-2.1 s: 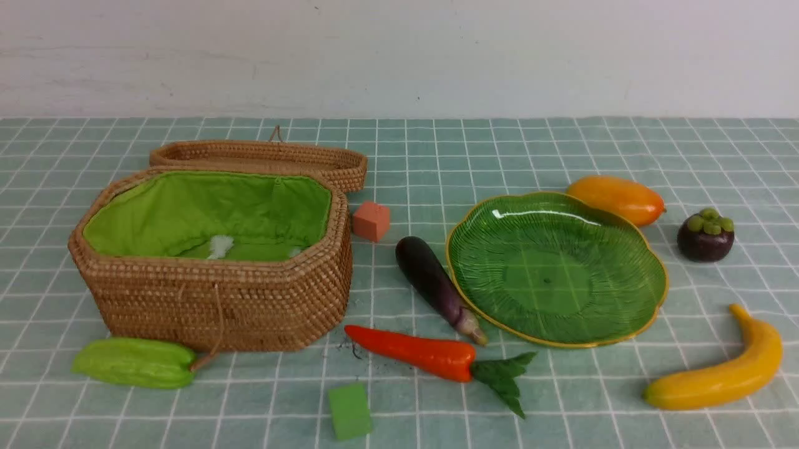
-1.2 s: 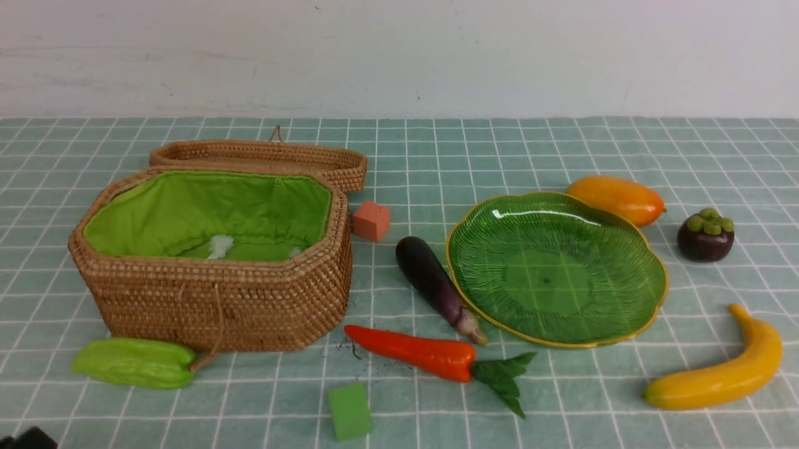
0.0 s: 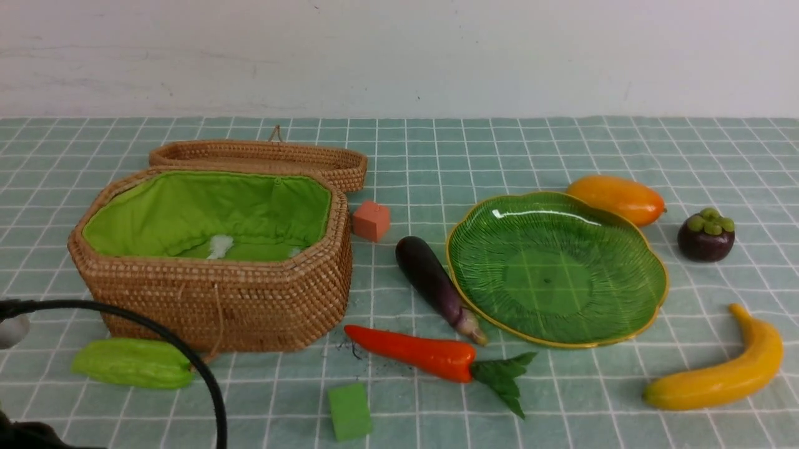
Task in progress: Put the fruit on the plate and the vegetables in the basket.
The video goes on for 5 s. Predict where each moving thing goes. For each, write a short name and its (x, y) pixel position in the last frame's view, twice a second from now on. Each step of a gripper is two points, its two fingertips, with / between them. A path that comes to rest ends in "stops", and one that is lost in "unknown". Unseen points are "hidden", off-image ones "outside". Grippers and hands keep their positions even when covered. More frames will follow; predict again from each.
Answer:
green gourd: (135, 363) (135, 363) (135, 363) (135, 363) hidden hidden hidden hidden hidden hidden (110, 435)
robot's left gripper: outside (28, 356)/(28, 356) (71, 358)/(71, 358) (115, 409)/(115, 409) (148, 357)/(148, 403) (164, 346)/(163, 400) (170, 347)/(169, 401) (173, 350)/(172, 393) (161, 367)/(159, 401) (125, 413)/(122, 447) (136, 408)/outside

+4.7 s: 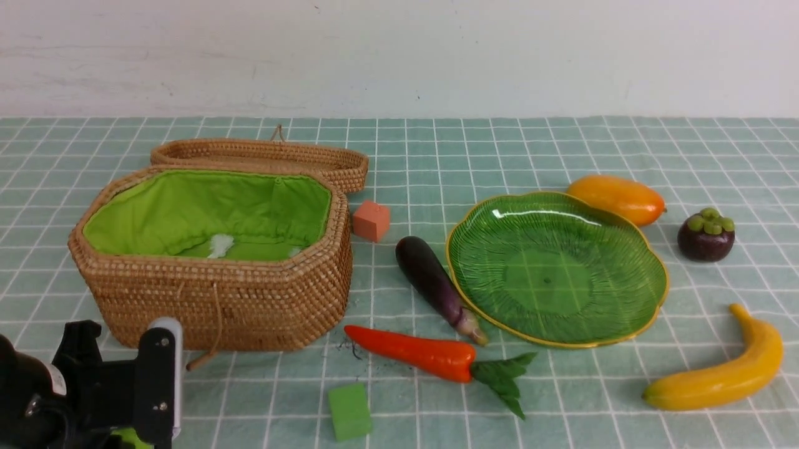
green gourd: (110, 432) (110, 438) hidden hidden (235, 203) hidden hidden hidden hidden hidden hidden
carrot with green leaves: (437, 359) (437, 359) (437, 359) (437, 359) (437, 359) (437, 359) (437, 359) (434, 359) (397, 297) (222, 196) (230, 234)
robot's left gripper: (126, 416)/(124, 448) (136, 421)/outside (132, 404)/outside (166, 120)/(182, 170) (259, 169)/(272, 207) (229, 188)/(265, 228) (435, 331)/(436, 337) (445, 345)/(440, 392) (442, 302)/(439, 343) (236, 178)/(243, 216) (246, 196)/(268, 239)

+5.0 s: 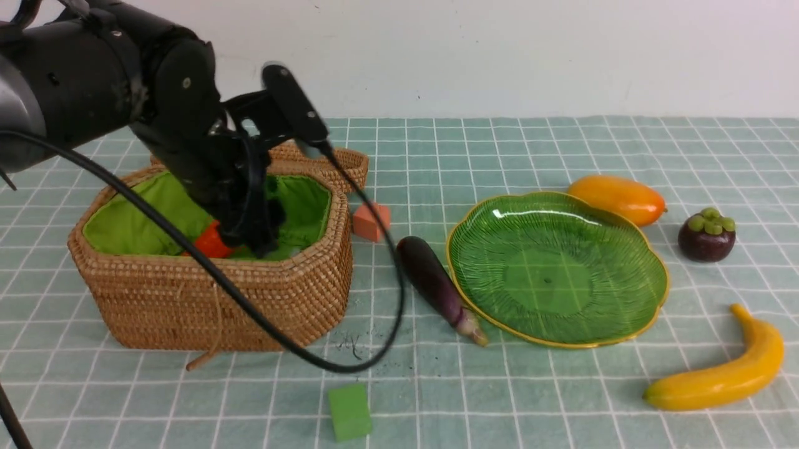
purple eggplant: (437, 287) (437, 287) (437, 287) (437, 287) (435, 288) (425, 292) (418, 296) (313, 246) (207, 197) (189, 215) (227, 241)
robot's left gripper: (246, 196)/(268, 239) (434, 259)/(435, 260) (404, 244)/(445, 249) (400, 248)/(444, 249) (397, 242)/(439, 242) (392, 258)/(431, 260) (386, 260)/(422, 262) (381, 145)/(425, 158) (229, 96)/(249, 141) (246, 165)/(252, 206) (274, 98)/(302, 128)

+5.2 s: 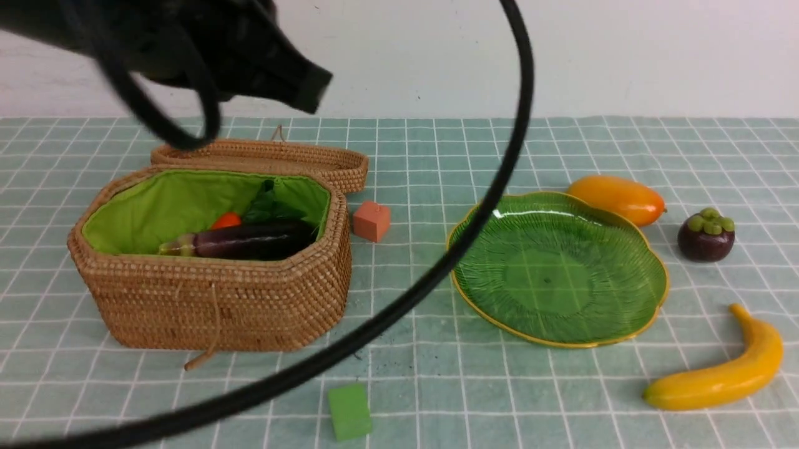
yellow banana: (729, 370) (729, 370) (729, 370) (741, 377) (660, 247) (613, 251) (593, 269) stops
purple mangosteen: (707, 236) (707, 236) (707, 236) (707, 236) (707, 236) (707, 236) (707, 236) (708, 238) (699, 233) (631, 210) (550, 259)
robot's left gripper: (283, 68)/(283, 68) (151, 365)/(151, 365) (97, 414)/(97, 414) (97, 415)/(97, 415) (104, 420)/(104, 420) (101, 395)/(101, 395) (100, 370)/(100, 370) (95, 346)/(95, 347) (92, 346)/(93, 347) (88, 327)/(90, 329) (97, 383)/(100, 386)
robot's right gripper: outside (791, 277)/outside (757, 340)/(795, 358) (727, 367)/(761, 382) (645, 206)/(674, 210) (590, 246)/(615, 246) (635, 203)/(677, 199) (689, 213)/(739, 218) (680, 233)/(726, 240) (557, 201)/(597, 204) (528, 216)/(576, 204)

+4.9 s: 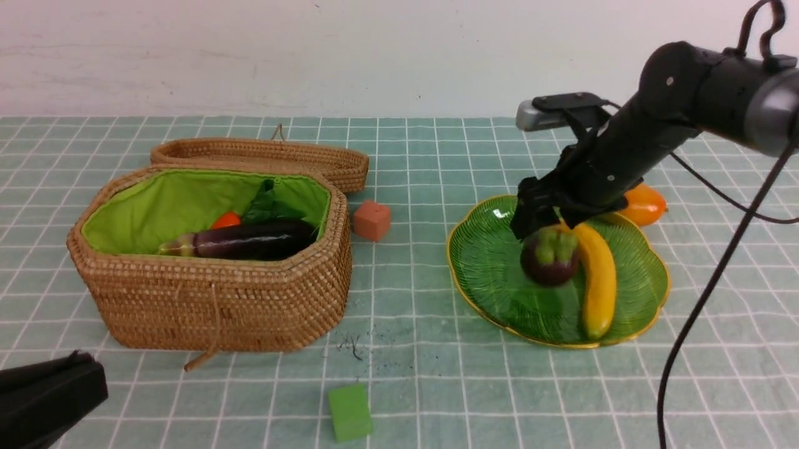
purple mangosteen: (551, 257) (547, 267) (540, 265) stops
orange mango: (615, 201) (615, 201) (615, 201) (615, 201) (615, 200) (615, 198) (614, 197) (639, 173) (663, 148) (654, 155) (546, 233)
robot's left gripper: (97, 373)/(99, 376) (97, 391)/(101, 395) (97, 394)/(101, 397) (97, 398)/(101, 402) (96, 403)/(101, 407) (96, 402)/(101, 407) (96, 402)/(101, 407) (95, 402)/(101, 408) (95, 402)/(101, 408) (95, 401)/(101, 407) (90, 396)/(98, 403)
robot's right gripper: (517, 231)/(562, 220) (646, 146)/(677, 136) (641, 150)/(660, 135) (615, 189)/(637, 166) (605, 199)/(629, 176) (599, 205)/(623, 183) (600, 205)/(623, 184) (613, 194)/(638, 173) (656, 144)/(692, 132) (632, 146)/(675, 143) (508, 227)/(549, 221)

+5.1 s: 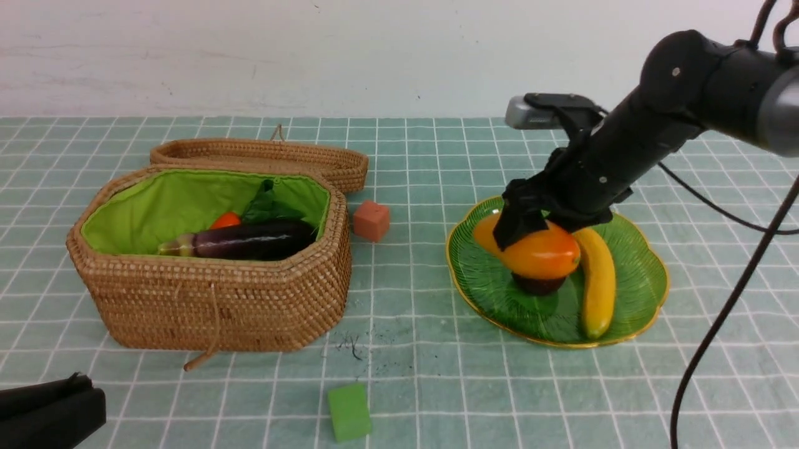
purple mangosteen: (538, 267) (548, 252) stops
orange mango: (527, 246) (544, 272) (544, 283) (543, 294) stops
robot's left gripper: (90, 395)/(98, 403) (90, 395)/(98, 404) (90, 395)/(98, 404) outside outside outside outside outside outside outside outside
robot's right gripper: (500, 239)/(541, 234) (515, 268)/(560, 261) (538, 233)/(583, 225) (743, 260)/(745, 259) outside outside outside outside stops

